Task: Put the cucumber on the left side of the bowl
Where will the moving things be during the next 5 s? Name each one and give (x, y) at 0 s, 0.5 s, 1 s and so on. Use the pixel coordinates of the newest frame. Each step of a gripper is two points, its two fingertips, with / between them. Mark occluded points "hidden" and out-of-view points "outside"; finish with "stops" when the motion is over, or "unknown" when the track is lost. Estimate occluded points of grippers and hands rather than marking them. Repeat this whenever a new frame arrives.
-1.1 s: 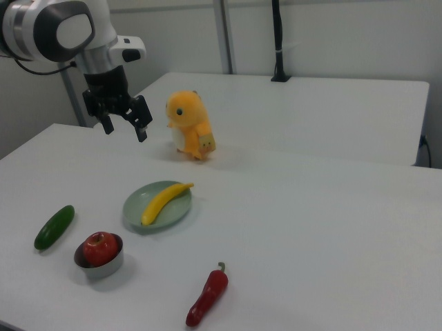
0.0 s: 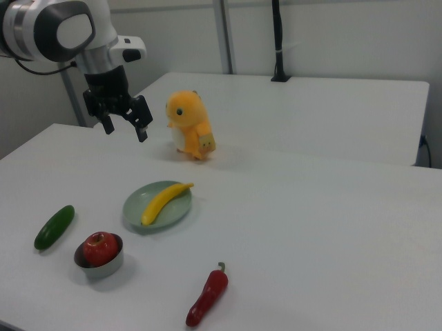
gripper: (143, 140)/(113, 133) (144, 140)/(114, 133) (144, 142)/(114, 135) (144, 145)/(114, 138) (127, 150)/(94, 147) (101, 164)/(67, 162) (89, 179)/(54, 176) (61, 199)/(26, 197) (62, 212)/(32, 208) (63, 224)/(35, 218) (61, 232)/(47, 230)

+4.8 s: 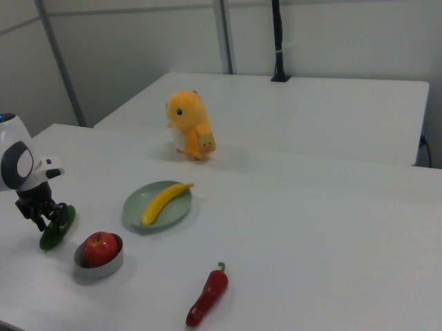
green cucumber: (57, 228) (60, 221) (65, 219) (71, 231) (73, 239) (76, 243) stops
gripper: (63, 233)/(44, 229) (62, 228)/(49, 226) (66, 225)/(53, 223) (72, 236)/(60, 234) (77, 241)/(62, 238) (81, 230)/(58, 225) (87, 189)/(64, 184) (109, 153)/(88, 144) (135, 139)/(108, 129) (145, 136)/(109, 128) (136, 135)/(106, 127)

